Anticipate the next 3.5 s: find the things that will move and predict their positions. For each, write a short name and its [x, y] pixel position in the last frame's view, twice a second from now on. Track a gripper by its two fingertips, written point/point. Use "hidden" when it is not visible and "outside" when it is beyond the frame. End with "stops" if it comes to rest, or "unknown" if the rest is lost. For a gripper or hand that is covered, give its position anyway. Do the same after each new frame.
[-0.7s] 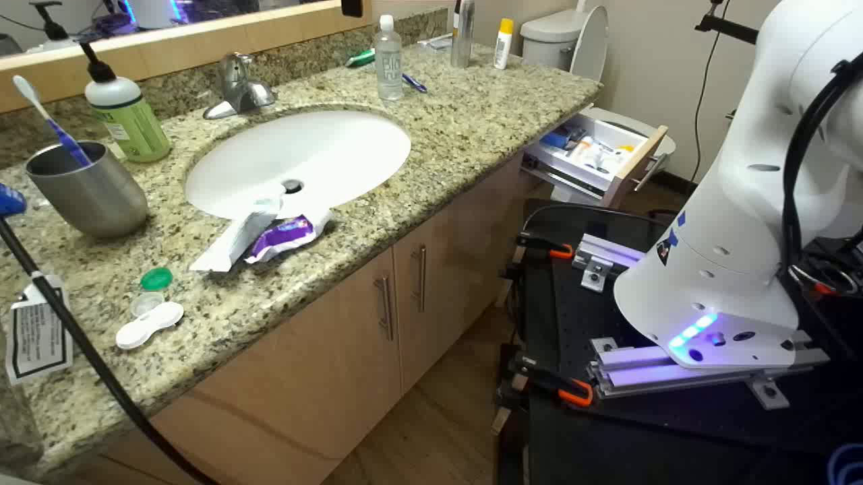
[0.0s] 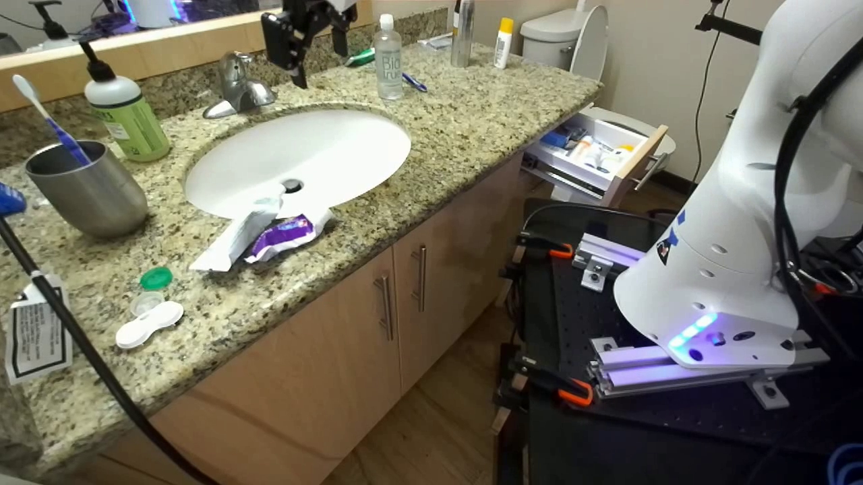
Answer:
robot gripper: [302, 86]/[343, 58] [248, 62]/[295, 36] [223, 59]/[270, 34] [211, 66]/[258, 43] [202, 69]/[248, 49] [202, 62]/[248, 43] [202, 55]/[248, 38] [194, 47]/[240, 32]

